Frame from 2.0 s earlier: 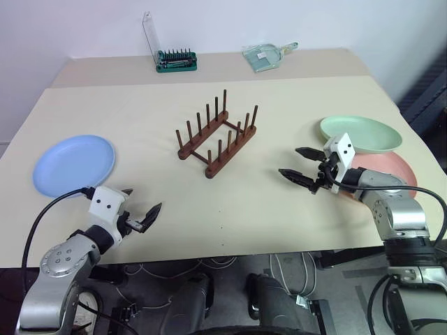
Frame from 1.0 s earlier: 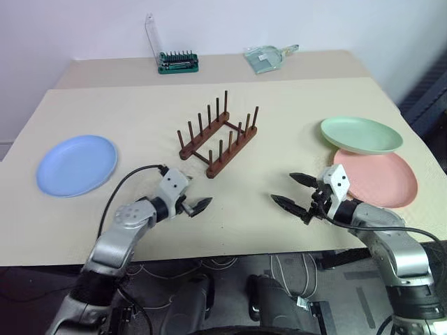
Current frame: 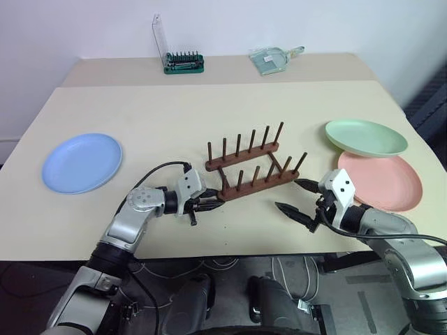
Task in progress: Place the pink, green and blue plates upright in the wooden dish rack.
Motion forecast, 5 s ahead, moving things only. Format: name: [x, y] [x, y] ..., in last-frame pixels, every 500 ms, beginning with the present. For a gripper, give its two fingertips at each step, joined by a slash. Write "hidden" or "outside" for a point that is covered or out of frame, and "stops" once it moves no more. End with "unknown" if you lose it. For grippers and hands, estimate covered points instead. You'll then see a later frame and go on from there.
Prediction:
wooden dish rack: [253, 166] [248, 170] [246, 166] [246, 160] [245, 153] stops
pink plate: [373, 175] [373, 175] [373, 175] [373, 175] [373, 175] [373, 175] [376, 174] [337, 191] [340, 56] [305, 82] [302, 94]
green plate: [360, 134] [360, 134] [360, 134] [360, 134] [360, 134] [359, 134] [355, 133] [342, 135] stops
left gripper: [220, 191]/[226, 202] [201, 192]/[208, 209] [202, 199]/[205, 208] [204, 190]/[207, 196] [207, 181]/[210, 185] [213, 203]/[215, 207] [228, 212]/[230, 216] [228, 213]/[230, 217] [230, 207]/[231, 212] [228, 200]/[230, 205] [230, 201]/[231, 205]
right gripper: [293, 180]/[275, 202] [301, 190]/[288, 207] [301, 193]/[295, 201] [299, 186]/[294, 193] [296, 179]/[293, 185] [346, 175]/[330, 193] [351, 185]/[346, 189] [334, 207]/[326, 214] [343, 73]/[332, 80] [317, 68]/[312, 69] [318, 74]/[313, 75]

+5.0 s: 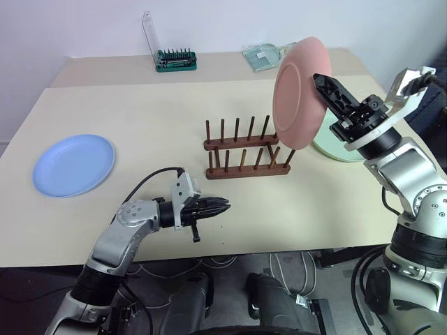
pink plate: [302, 94] [295, 108] [288, 119] [286, 124] [286, 124] [286, 124] [286, 124] [290, 124] [296, 124] [300, 124] [300, 124]
green plate: [342, 135] [342, 135] [342, 135] [342, 135] [365, 111] [362, 70] [267, 49] [259, 87] [254, 111] [250, 126] [250, 126]
left gripper: [230, 201]/[231, 205] [229, 201]/[230, 206] [228, 202]/[229, 206] [230, 199]/[232, 204] [230, 199]/[232, 204] [231, 200]/[232, 205] [232, 201]/[234, 206] [226, 199]/[228, 204] [218, 194]/[221, 198] [213, 191]/[216, 195] [175, 175]/[179, 177]
right gripper: [318, 74]/[313, 75] [338, 94]/[325, 99] [364, 115]/[341, 126] [349, 149]/[327, 165] [350, 135]/[344, 140] [350, 94]/[344, 96] [286, 57]/[278, 58] [270, 85]/[264, 86] [262, 100]/[256, 101] [261, 105]/[247, 105] [281, 95]/[260, 124]

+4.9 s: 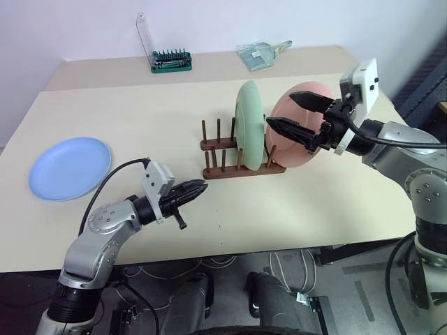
blue plate: [73, 167] [73, 167] [71, 165] [86, 129] [163, 73] [180, 59] [174, 61] [163, 58] [179, 79] [195, 99] [204, 119]
left gripper: [205, 181]/[208, 184] [54, 153]/[60, 147] [60, 179]/[65, 177] [48, 142]/[51, 139] [105, 66]/[112, 63] [117, 53]/[126, 49] [58, 46]/[63, 39] [11, 83]/[23, 74] [65, 123]/[84, 123] [119, 163]/[145, 173] [140, 178]/[170, 192]
right gripper: [289, 95]/[265, 119] [251, 98]/[238, 144] [229, 126]/[221, 171] [230, 114]/[217, 159] [204, 99]/[198, 146] [186, 114]/[186, 134] [173, 121]/[175, 127] [158, 106]/[157, 112] [175, 97]/[172, 101] [191, 87]/[187, 89] [199, 83]/[190, 84]

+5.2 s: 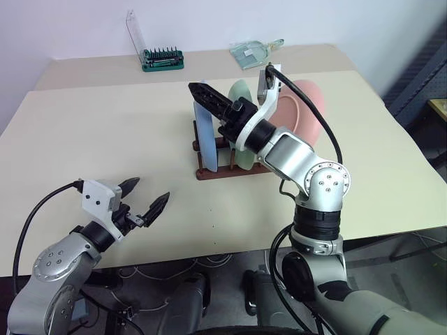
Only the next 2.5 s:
pink plate: [300, 124] [300, 124] [300, 124] [298, 124] [286, 122] [286, 122]
left gripper: [140, 177]/[170, 192] [145, 176]/[174, 192] [167, 181]/[194, 202] [203, 182]/[223, 211] [200, 184]/[221, 210] [128, 182]/[155, 198]
right gripper: [200, 83]/[188, 84] [218, 81]/[203, 83] [283, 57]/[274, 69] [345, 100]/[343, 103] [314, 110]/[312, 114] [340, 147]/[339, 150]

